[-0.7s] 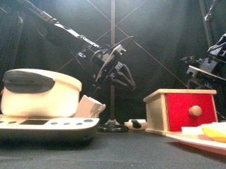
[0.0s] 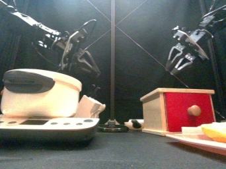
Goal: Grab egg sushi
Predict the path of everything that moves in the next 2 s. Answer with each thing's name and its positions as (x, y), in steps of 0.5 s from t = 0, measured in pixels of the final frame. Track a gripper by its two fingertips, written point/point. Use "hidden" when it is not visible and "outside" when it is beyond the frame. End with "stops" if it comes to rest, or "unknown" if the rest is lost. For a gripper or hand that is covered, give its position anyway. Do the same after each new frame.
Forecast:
left gripper: (99, 75)/(95, 76) (81, 68)/(78, 70) (73, 62)/(70, 63) (70, 65)/(67, 66) (70, 66)/(67, 67)
right gripper: (167, 70)/(172, 74) (151, 64)/(157, 68) (146, 76)/(150, 78) (137, 99)/(142, 101) (135, 113)/(142, 114)

